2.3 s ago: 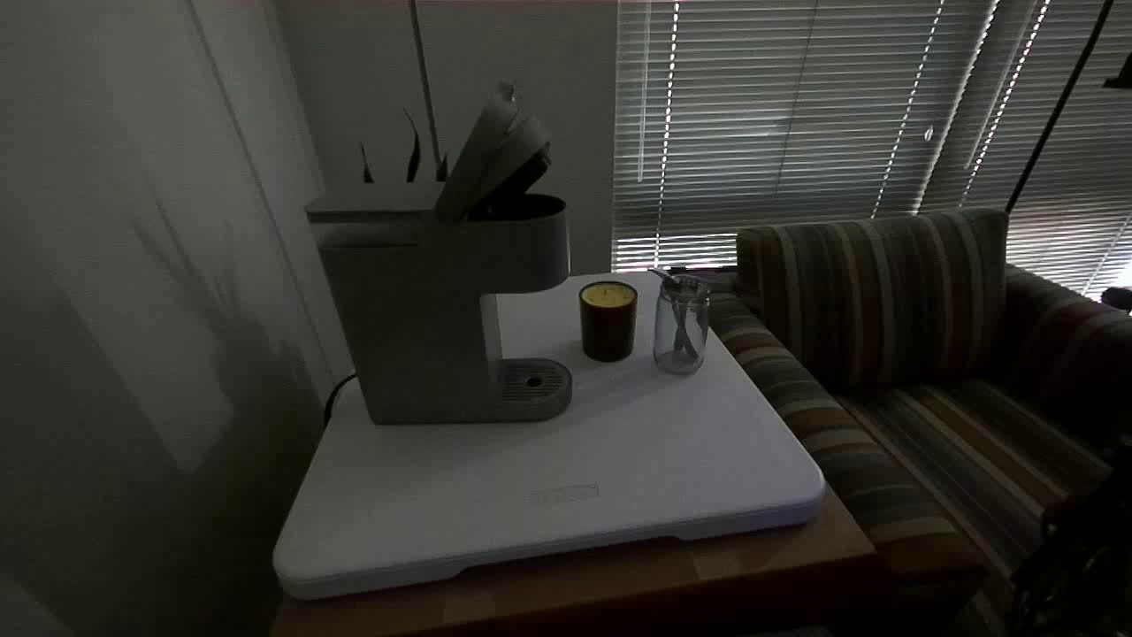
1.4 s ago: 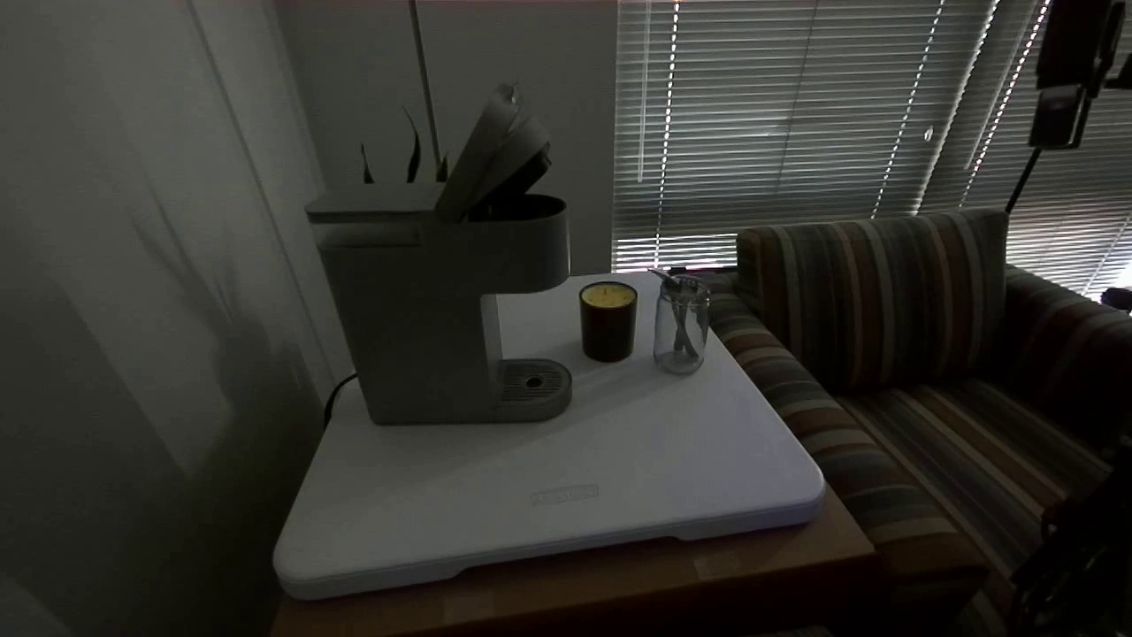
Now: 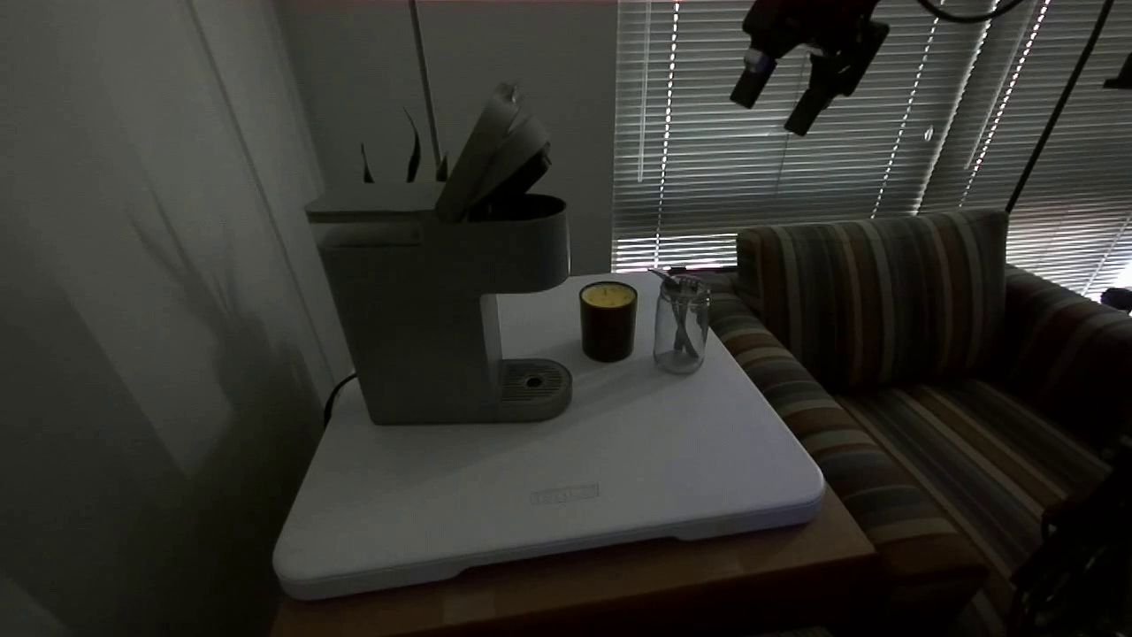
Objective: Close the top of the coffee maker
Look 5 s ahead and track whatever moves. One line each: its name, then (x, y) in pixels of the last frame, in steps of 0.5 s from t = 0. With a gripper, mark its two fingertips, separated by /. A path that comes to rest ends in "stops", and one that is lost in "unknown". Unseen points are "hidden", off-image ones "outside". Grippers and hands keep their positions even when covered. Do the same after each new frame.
grey coffee maker lid: (495, 156) (495, 156) (495, 156) (495, 156) (495, 156) (495, 156) (495, 156) (495, 156) (496, 162) (501, 178) (507, 191)
black robot gripper: (741, 103)/(796, 131) (677, 88)/(733, 119) (612, 78)/(672, 113) (562, 73)/(626, 113) (490, 30)/(568, 87) (422, 32)/(502, 86) (420, 55)/(463, 83) (451, 78)/(469, 87) (488, 101)/(503, 106) (524, 129)/(533, 129) (547, 149)/(554, 151)

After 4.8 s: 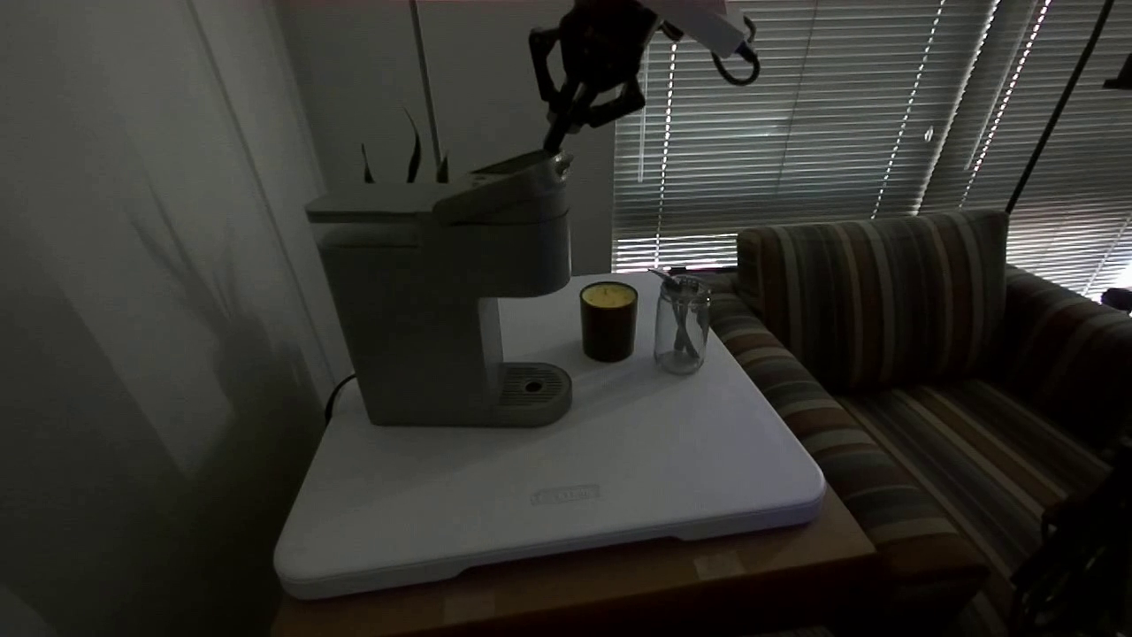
black robot gripper: (547, 149)/(554, 150) (548, 150)/(555, 152) (561, 171)/(568, 175) (570, 182)/(577, 189) (573, 182)/(579, 189) (579, 181)/(583, 189) (584, 180)/(588, 190) (585, 180)/(589, 191) (592, 171)/(598, 181) (620, 168)/(628, 175) (655, 168)/(664, 172)

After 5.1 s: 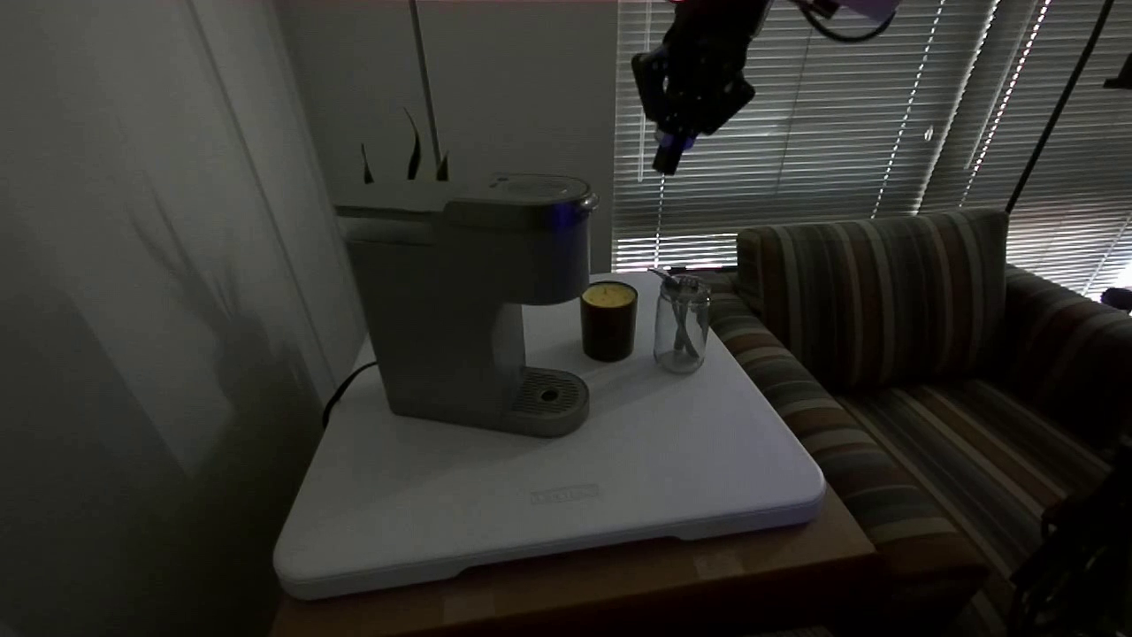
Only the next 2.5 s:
black robot gripper: (660, 168)/(669, 172) (705, 47)/(717, 49) outside outside outside outside

